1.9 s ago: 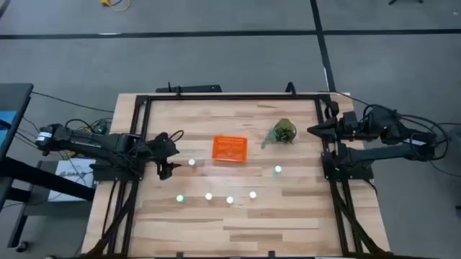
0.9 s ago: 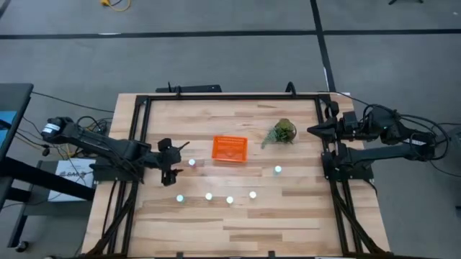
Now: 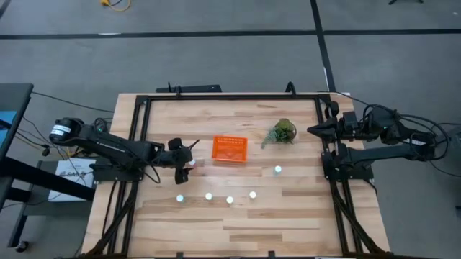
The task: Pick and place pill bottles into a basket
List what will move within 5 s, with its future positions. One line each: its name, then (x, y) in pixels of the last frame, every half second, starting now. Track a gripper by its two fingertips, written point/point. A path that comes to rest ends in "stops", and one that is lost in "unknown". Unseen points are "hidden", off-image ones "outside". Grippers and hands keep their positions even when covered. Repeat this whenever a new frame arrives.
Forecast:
red pill bottle with white cap: (192, 164) (192, 164) (196, 160) (202, 152) (214, 139) (219, 143) stops
robot's left gripper: (191, 156)/(193, 168) (193, 159)/(194, 167) (194, 160)/(195, 164) (203, 146)/(205, 151) (218, 135)/(219, 140) (221, 140)/(222, 145) (222, 141)/(223, 146) (222, 141)/(223, 146) (222, 140)/(223, 147) (209, 147)/(210, 155) (183, 183)/(184, 193)

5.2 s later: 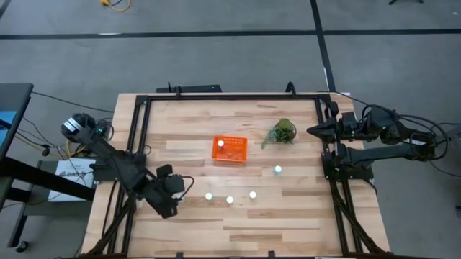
teal pill bottle with white cap: (181, 199) (181, 199) (181, 199) (181, 199) (186, 195) (201, 179) (219, 157) (230, 144) stops
robot's left gripper: (180, 188)/(182, 199) (179, 193)/(181, 205) (180, 192)/(182, 204) (181, 193)/(182, 202) (186, 192)/(187, 197) (216, 155)/(217, 161) (228, 143)/(228, 148) (232, 138)/(232, 143) (232, 139)/(232, 144) stops

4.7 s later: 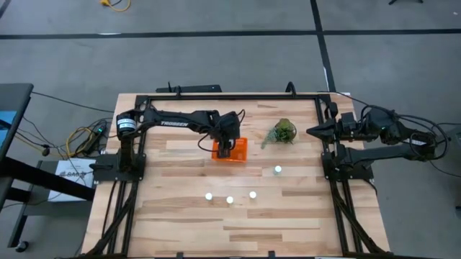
robot's left gripper: (231, 141)/(231, 146) (232, 144)/(232, 149) (231, 144)/(231, 149) (231, 144)/(231, 149) (232, 137)/(232, 148) (218, 152)/(217, 164) (204, 189)/(203, 203) (207, 188)/(206, 201) (211, 194)/(209, 206) (211, 195)/(210, 203) (211, 192)/(210, 198)

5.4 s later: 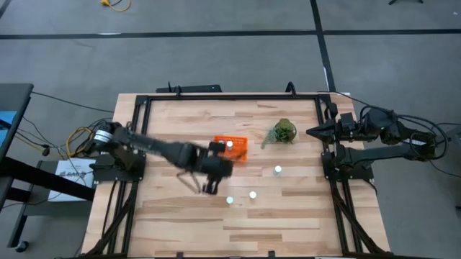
robot's left gripper: (225, 167)/(224, 172) (238, 140)/(237, 146) (239, 143)/(239, 148) (241, 142)/(241, 147) (239, 144)/(239, 149) (240, 142)/(239, 150) (234, 152)/(231, 162) (227, 200)/(223, 211) (226, 192)/(223, 205) (230, 194)/(226, 206) (235, 196)/(230, 208)

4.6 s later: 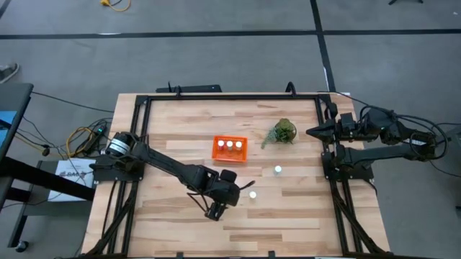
robot's left gripper: (232, 194)/(228, 207) (235, 195)/(230, 207) (233, 196)/(229, 206) (233, 198)/(231, 202) (237, 177)/(235, 182) (240, 145)/(239, 150) (240, 152)/(239, 157) stops

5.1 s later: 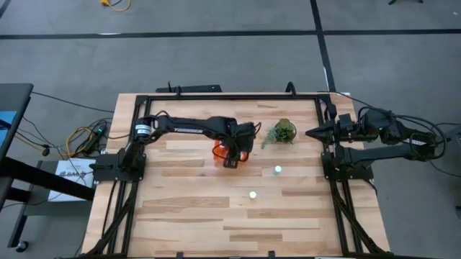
robot's left gripper: (240, 150)/(238, 159) (223, 152)/(220, 162) (181, 154)/(177, 165) (173, 160)/(170, 171) (174, 164)/(170, 174) (178, 165)/(175, 175) (177, 169)/(174, 179) stops
robot's right gripper: (306, 134)/(306, 134) (306, 134)/(306, 134) (306, 134)/(306, 134) (306, 134)/(306, 134) (306, 134)/(306, 134) (306, 134)/(306, 134) (306, 134)/(306, 134) (301, 133)/(301, 133) (288, 150)/(288, 150) (287, 162)/(287, 156) (280, 170)/(280, 162)

